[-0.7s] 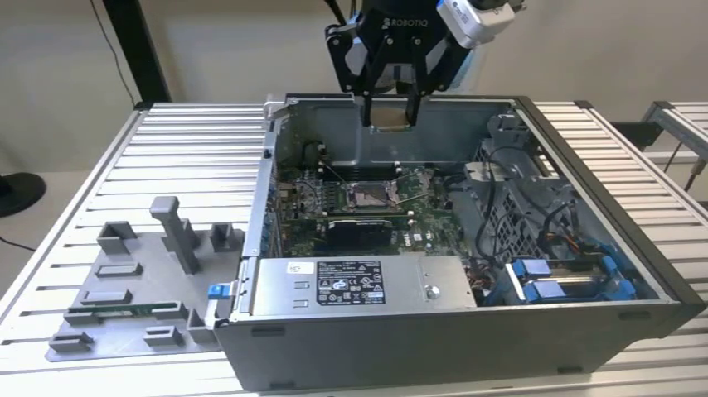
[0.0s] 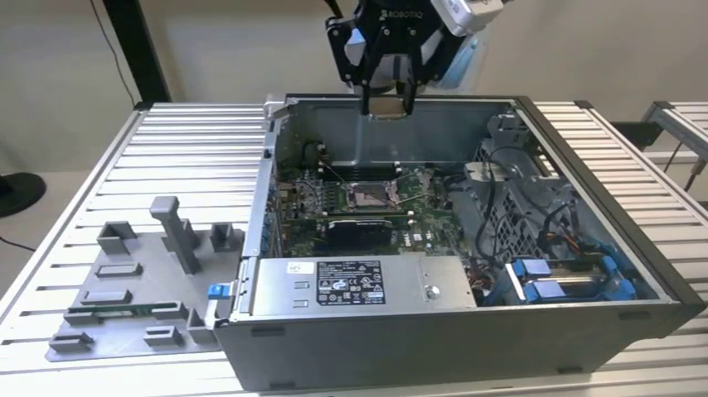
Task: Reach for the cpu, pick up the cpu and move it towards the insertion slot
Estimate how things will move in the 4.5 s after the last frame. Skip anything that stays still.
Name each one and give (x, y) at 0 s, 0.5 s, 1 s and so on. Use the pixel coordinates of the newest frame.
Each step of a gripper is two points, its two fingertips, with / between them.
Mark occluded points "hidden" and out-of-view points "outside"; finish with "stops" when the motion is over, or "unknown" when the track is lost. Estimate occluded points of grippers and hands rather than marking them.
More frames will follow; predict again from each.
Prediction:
square metallic CPU chip: (386, 108) (385, 101) (384, 96) (384, 95) (383, 93) (383, 91) (383, 87) (383, 84) stops
black Robotiq gripper: (365, 112)/(407, 112) (364, 106)/(406, 106) (364, 101)/(405, 101) (365, 100)/(405, 100) (365, 98)/(404, 98) (364, 95)/(404, 95) (365, 91)/(403, 92) (365, 88)/(403, 88) (366, 84)/(403, 85) (366, 82)/(403, 83)

